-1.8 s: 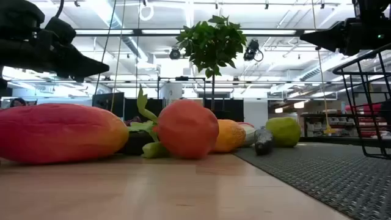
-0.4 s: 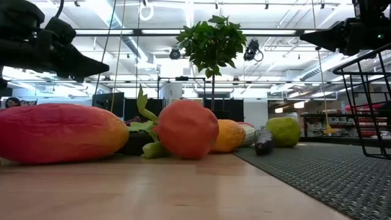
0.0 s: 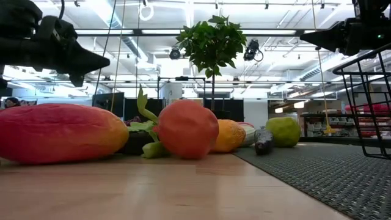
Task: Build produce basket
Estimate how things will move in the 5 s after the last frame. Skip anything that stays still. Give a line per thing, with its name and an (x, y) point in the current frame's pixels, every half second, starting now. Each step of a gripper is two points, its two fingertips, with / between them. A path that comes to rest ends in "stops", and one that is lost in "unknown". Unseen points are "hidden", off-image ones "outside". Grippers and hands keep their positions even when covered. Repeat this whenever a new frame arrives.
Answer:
green cucumber: hidden hidden hidden hidden hidden hidden hidden hidden (158, 86) (184, 47) (210, 10)
robot's left gripper: (110, 64)/(110, 63) (111, 60)/(110, 58) (120, 41)/(119, 32) (115, 113)/(122, 109) (108, 130)/(119, 129) (110, 130)/(128, 127) (107, 145)/(127, 144) (118, 141)/(122, 141) (137, 113)/(140, 110) (209, 34)/(209, 28) outside

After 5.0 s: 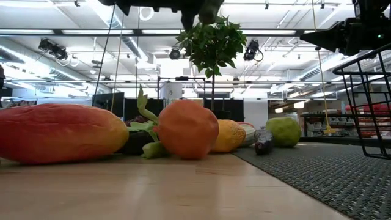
green cucumber: (210, 10) (219, 9) (249, 4) (291, 5) (307, 4) (317, 3) (324, 3) (332, 2) (309, 7) (286, 18) (281, 26)
robot's left gripper: outside outside outside outside outside outside outside outside outside (293, 21)/(297, 13) (292, 24)/(296, 16)
robot's right gripper: (300, 38)/(300, 37) (300, 38)/(300, 37) (300, 38)/(300, 38) (300, 38)/(300, 38) (300, 38)/(300, 38) (302, 31)/(302, 30) (304, 22)/(304, 23) (305, 19)/(305, 20) (302, 22)/(301, 27) (309, 2)/(300, 20) outside/(288, 18)

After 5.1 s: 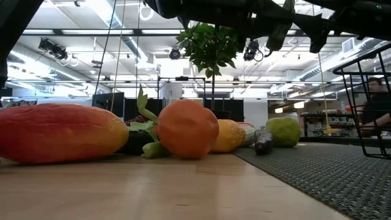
green cucumber: (280, 26) (275, 43) (276, 51) (286, 45) (326, 11) (380, 13) hidden hidden hidden hidden hidden
robot's left gripper: (291, 25)/(296, 17) (286, 40)/(290, 33) (279, 34)/(284, 25) (248, 30)/(252, 21) (240, 42)/(244, 34) (242, 65)/(245, 59) (256, 89)/(263, 87) (222, 107)/(226, 107) (210, 100)/(213, 99) (221, 51)/(224, 42) (220, 60)/(222, 50)
robot's right gripper: outside/(287, 15) (268, 4)/(265, 18) (266, 20)/(266, 22) (271, 14)/(271, 16) outside (349, 10)/(346, 19) (345, 35)/(339, 54) (294, 91)/(299, 95) (285, 106)/(295, 109) (278, 124)/(289, 123) (275, 126)/(284, 125)

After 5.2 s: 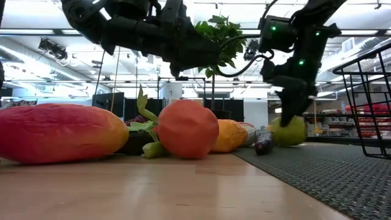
green pear: (288, 131) (307, 35) (388, 4) (388, 82) (388, 128) stops
dark purple eggplant: (263, 141) (263, 141) (263, 141) (263, 141) (263, 141) (263, 141) (266, 142) (274, 143) (281, 129) (293, 81) (322, 3)
robot's left gripper: (219, 61)/(222, 51) (219, 61)/(222, 52) (219, 61)/(222, 51) (221, 54)/(223, 42) (207, 20)/(205, 3) (177, 19)/(174, 4) outside outside (144, 27)/(135, 14) (143, 53)/(139, 40) (140, 59)/(134, 47)
robot's right gripper: (286, 124)/(293, 123) (305, 12)/(312, 36) outside outside outside/(311, 25) (254, 74)/(283, 85) (258, 113)/(283, 113) (258, 136)/(284, 136) (273, 139)/(282, 138) (258, 68)/(263, 72) outside

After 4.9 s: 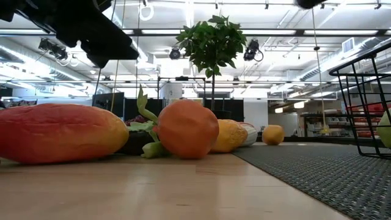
dark purple eggplant: (309, 2) (374, 6) hidden hidden hidden hidden hidden hidden hidden hidden hidden
red and yellow mango: (59, 133) (59, 133) (59, 133) (59, 133) (59, 133) (70, 132) (99, 132) (122, 135) (131, 135) (139, 135) (144, 133)
robot's left gripper: (139, 59)/(132, 46) (148, 64)/(145, 54) (142, 71)/(136, 51) (130, 76)/(115, 46) (105, 94)/(83, 79) (54, 110)/(31, 98) (54, 153)/(28, 160) (103, 97)/(57, 100) (121, 80)/(61, 94) (146, 135)/(95, 155) (152, 118)/(122, 132)
robot's right gripper: outside (384, 2)/outside (364, 9)/(378, 24) (264, 18)/(271, 36) (250, 79)/(247, 87) (242, 77)/(241, 84) (250, 86)/(247, 90) (259, 91)/(255, 92) (285, 90)/(278, 88) (289, 88)/(285, 88) (291, 86)/(287, 87)

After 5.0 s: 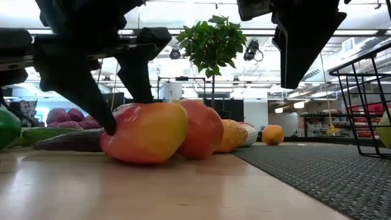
red and yellow mango: (144, 133) (195, 50) (243, 4) (259, 1) (272, 1) (345, 2) hidden hidden hidden hidden hidden
large orange: (193, 130) (243, 129) (274, 129) (283, 129) (272, 130) (277, 130) (278, 130) (273, 131) stops
dark purple eggplant: (95, 142) (117, 143) stops
leafy celery stalk: hidden (168, 121) (175, 130) stops
robot's left gripper: (152, 118)/(122, 132) (192, 45)/(180, 51) outside outside outside (213, 15)/(215, 10) (198, 45)/(199, 43) (189, 53)/(188, 51) (175, 66)/(172, 65) (165, 80)/(162, 78) (148, 94)/(144, 93)
robot's right gripper: (291, 86)/(287, 87) outside/(284, 16) outside outside outside outside outside outside outside/(385, 6) outside/(290, 19) (271, 50)/(259, 63)

